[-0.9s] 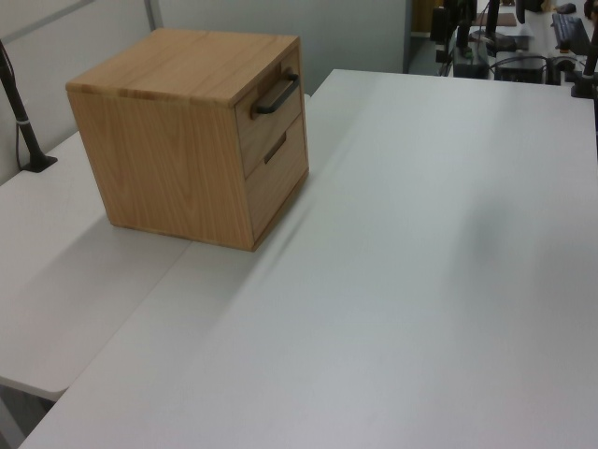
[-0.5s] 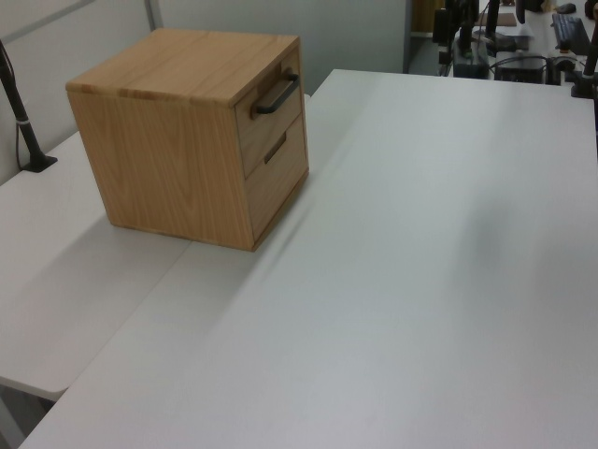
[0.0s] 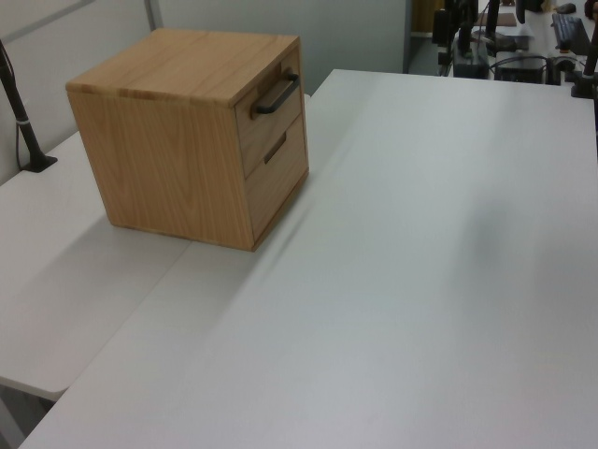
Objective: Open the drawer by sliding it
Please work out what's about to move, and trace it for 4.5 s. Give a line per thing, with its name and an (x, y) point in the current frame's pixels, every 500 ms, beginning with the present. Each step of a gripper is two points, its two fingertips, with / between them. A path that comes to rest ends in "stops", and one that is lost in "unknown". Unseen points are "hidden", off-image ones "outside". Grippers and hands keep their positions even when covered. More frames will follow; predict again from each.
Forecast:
wooden drawer with black handle: (208, 105) (208, 105) (208, 105) (208, 105) (208, 105) (208, 105) (213, 105) (249, 110) (311, 117) (329, 120)
gripper: (463, 51)/(444, 66) (461, 53)/(442, 68) (424, 72)/(398, 83) (368, 75)/(329, 58) (316, 94)/(285, 70) (289, 97)/(277, 87) (287, 98)/(281, 93) (328, 101)/(322, 97) (394, 107)/(387, 104) (430, 111)/(408, 106)

